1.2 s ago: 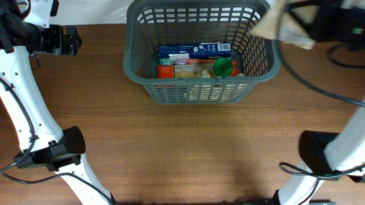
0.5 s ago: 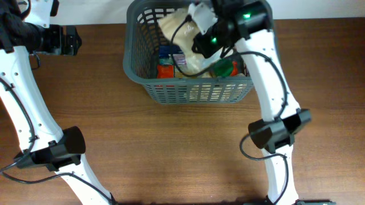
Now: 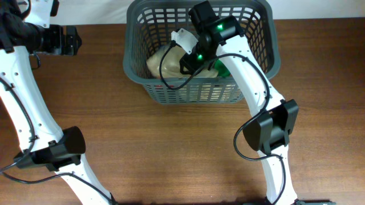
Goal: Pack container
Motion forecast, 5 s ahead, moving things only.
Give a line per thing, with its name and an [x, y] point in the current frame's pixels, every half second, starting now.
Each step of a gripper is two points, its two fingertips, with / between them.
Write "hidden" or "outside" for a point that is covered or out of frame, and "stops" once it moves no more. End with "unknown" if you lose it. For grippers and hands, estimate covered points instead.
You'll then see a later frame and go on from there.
beige plastic food bag: [179, 64] [170, 67] stops
robot's right gripper: [182, 68]/[190, 60] [225, 24]/[240, 15] [363, 14]/outside outside [334, 144]/outside [318, 107]/[337, 132] [274, 82]/[307, 73] [252, 126]/[284, 112] [248, 138]/[276, 126] [244, 150]/[270, 139] [244, 150]/[270, 139]

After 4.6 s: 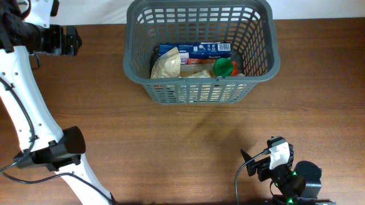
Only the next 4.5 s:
robot's left gripper: [49, 42]/[81, 42] [49, 42]/[81, 43] [28, 34]/[73, 41] [66, 86]/[111, 94] [95, 112]/[131, 120] [106, 121]/[137, 130] stops

